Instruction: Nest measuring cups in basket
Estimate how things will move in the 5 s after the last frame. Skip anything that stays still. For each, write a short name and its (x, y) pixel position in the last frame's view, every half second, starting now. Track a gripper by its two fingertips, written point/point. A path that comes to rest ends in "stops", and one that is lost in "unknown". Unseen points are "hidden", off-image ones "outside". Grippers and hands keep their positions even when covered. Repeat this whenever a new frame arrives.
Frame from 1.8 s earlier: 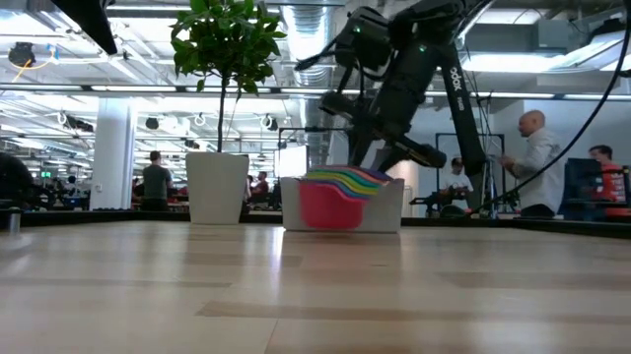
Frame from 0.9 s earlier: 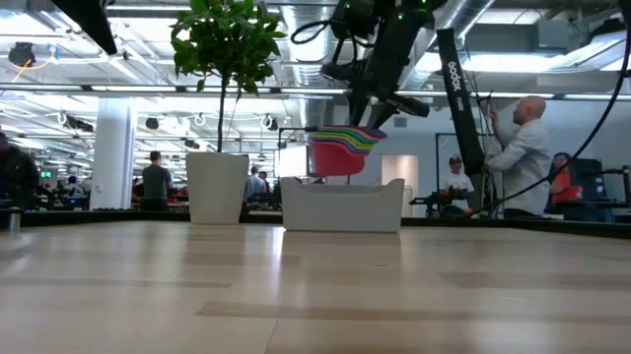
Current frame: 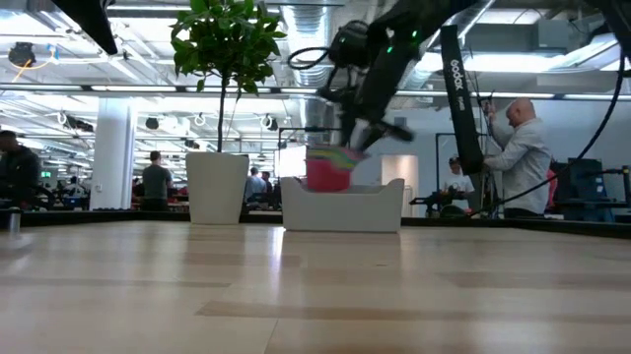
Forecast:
stack of colorful measuring cups: (331, 168) (333, 189) (332, 198) stops
robot's left gripper: (113, 53)/(113, 53) (112, 53)/(112, 53) (112, 53)/(112, 53) (112, 53)/(112, 53) (110, 54)/(110, 54) (110, 53)/(110, 53) (110, 53)/(110, 53) (110, 53)/(110, 53) (112, 53)/(112, 53) (108, 54)/(108, 54) (90, 56)/(90, 56)
robot's right gripper: (340, 161)/(350, 165) (336, 183)/(346, 187) (331, 179)/(348, 187) (325, 156)/(343, 166) (356, 139)/(367, 142) (370, 167)/(372, 167) (367, 179)/(367, 179) (362, 193)/(362, 193) (347, 190)/(349, 190) (358, 87)/(360, 89) outside

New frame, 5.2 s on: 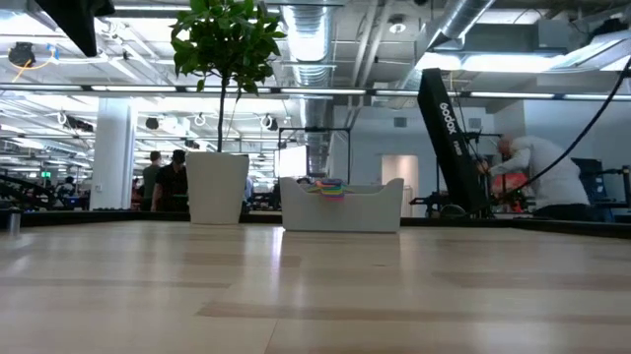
robot's left gripper: (91, 55)/(91, 55) (91, 55)/(91, 55) (91, 55)/(91, 55) (91, 55)/(91, 55) (91, 55)/(91, 55) (113, 52)/(113, 52) outside (163, 25)/(163, 25) (161, 70)/(160, 70) (159, 79)/(159, 79) (159, 79)/(159, 79)
robot's right gripper: (413, 1)/(414, 4) (466, 69)/(463, 74) (506, 106)/(501, 109) (513, 78)/(507, 82) stops

